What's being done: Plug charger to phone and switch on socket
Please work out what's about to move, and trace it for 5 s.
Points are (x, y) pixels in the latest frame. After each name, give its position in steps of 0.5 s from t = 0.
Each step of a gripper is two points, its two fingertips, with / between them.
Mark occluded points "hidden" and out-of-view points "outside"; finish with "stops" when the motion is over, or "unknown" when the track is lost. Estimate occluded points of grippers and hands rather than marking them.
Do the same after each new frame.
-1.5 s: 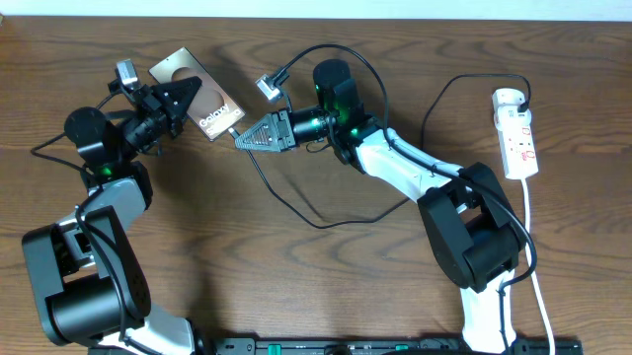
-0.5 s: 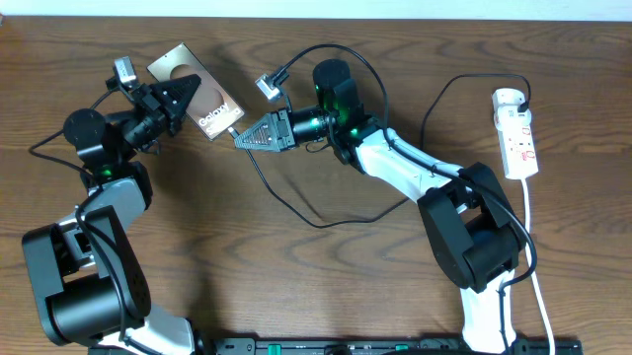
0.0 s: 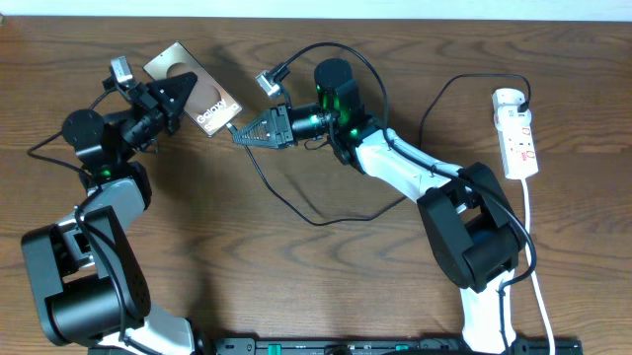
Galaxy phone: (193, 89) (191, 88) (189, 87) (192, 91) (196, 95) (197, 97) (194, 111) (192, 108) (192, 107) (197, 110) (203, 112)
robot's left gripper: (196, 78)/(195, 77) (193, 77)/(193, 76) (192, 77)/(192, 77) (194, 79)/(194, 79) (200, 85)/(200, 84) (201, 88)/(201, 88) (199, 102)/(198, 101) (196, 98)/(196, 98) (195, 97)/(195, 96) (200, 104)/(200, 103) (215, 106)/(215, 106)
robot's right gripper: (236, 137)/(236, 137) (235, 134)/(235, 134) (235, 131)/(235, 131) (236, 134)/(236, 134) (235, 145)/(235, 145) (236, 149)/(236, 149) (237, 148)/(237, 148) (245, 162)/(245, 162) (246, 173)/(246, 173) stops

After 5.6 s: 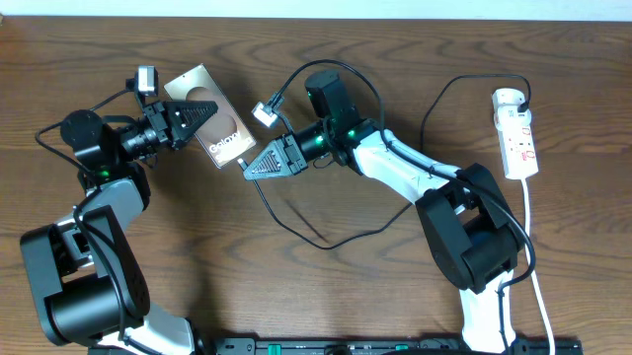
Galaxy phone: (210, 115) (210, 116) (210, 117) (210, 117) (210, 118) (211, 118) (213, 118) (213, 116) (217, 118) (220, 121) (209, 135)
robot's right gripper: (246, 175)/(246, 175) (246, 175)/(246, 175) (246, 175)/(246, 175) (246, 175)/(246, 175) (245, 174)/(245, 174) (245, 174)/(245, 174) (244, 173)/(244, 173) (244, 171)/(244, 171) (244, 170)/(244, 170) (240, 165)/(249, 163) (246, 159)/(254, 157)

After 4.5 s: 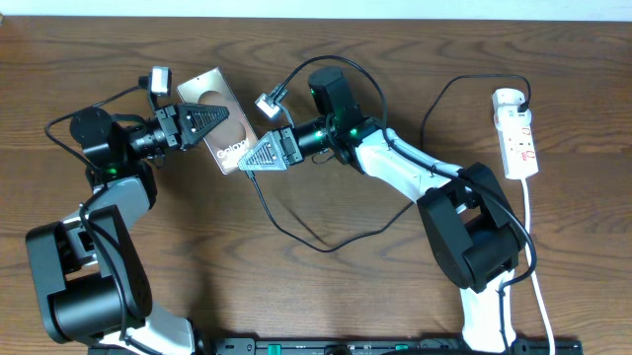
Galaxy phone: (220, 121) (208, 136) (196, 150) (208, 177) (213, 191) stops
black charger cable: (412, 203) (414, 201) (415, 199) (424, 203) (427, 205) stops
robot's left gripper: (226, 112)/(226, 111) (203, 110)/(203, 110) (195, 137)/(194, 136) (212, 175)/(212, 174) (213, 187)/(214, 186) (207, 192)/(214, 184) (204, 194)/(217, 177) (199, 198)/(218, 173) (195, 203)/(215, 176) (172, 181)/(203, 157) (171, 181)/(204, 160)
robot's right gripper: (240, 165)/(249, 163) (247, 157)/(255, 155) (270, 141)/(281, 140) (301, 149)/(329, 149) (304, 152)/(334, 151) (305, 152)/(334, 151) (305, 153)/(334, 151) (305, 153)/(334, 151) (305, 153)/(335, 152) (326, 146)/(359, 146) (493, 60)/(551, 74)

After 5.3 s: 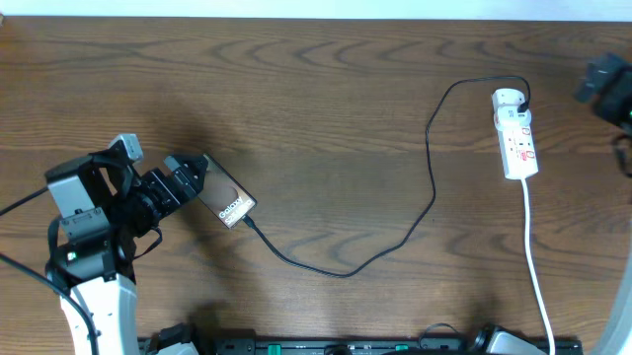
robot's right gripper: (598, 64)/outside (579, 100)/(591, 120) (511, 116)/(541, 130) (515, 114)/(548, 128) (515, 112)/(548, 126) (513, 110)/(544, 126) (503, 115)/(532, 132) (495, 114)/(525, 129) stops

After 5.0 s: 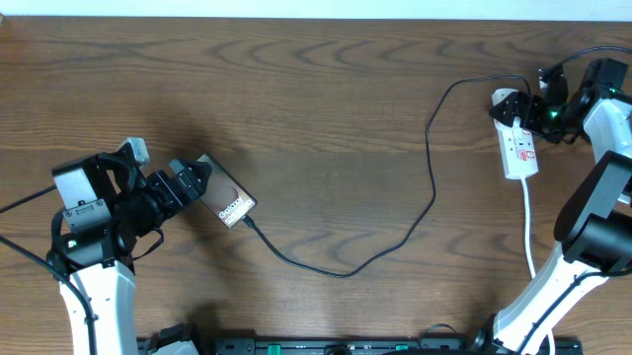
robot's left gripper: (178, 191)/(210, 167) (178, 191)/(210, 168) (179, 193)/(211, 169) (179, 194)/(211, 171) (179, 194)/(211, 171) (179, 194)/(211, 171) (179, 193)/(211, 171) (179, 193)/(211, 171) (179, 193)/(211, 171) (181, 205)/(218, 184) (153, 179)/(208, 182)
robot's right gripper: (491, 113)/(523, 126) (493, 112)/(525, 127) (494, 113)/(527, 127) (494, 113)/(527, 128) (490, 115)/(523, 130) (501, 112)/(536, 129) (572, 78)/(627, 101) (576, 103)/outside stops

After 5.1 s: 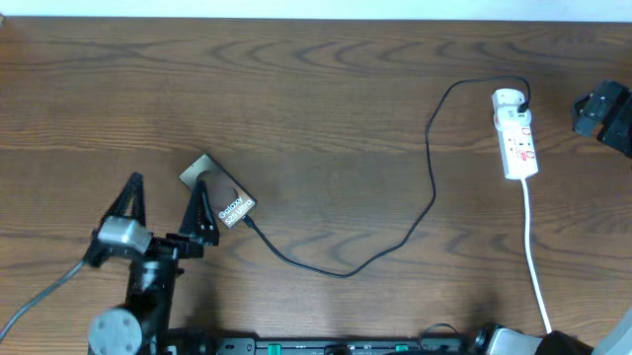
robot's left gripper: (143, 175)/(202, 182) (137, 186)/(194, 189) (161, 205)/(208, 199) stops
robot's right gripper: (576, 104)/outside (575, 104)/outside (576, 105)/outside (576, 105)/outside (576, 105)/outside (560, 51)/(624, 65) (467, 112)/(536, 91) (450, 178)/(513, 159) (442, 203)/(500, 186) (440, 209)/(494, 194) (440, 209)/(494, 194)

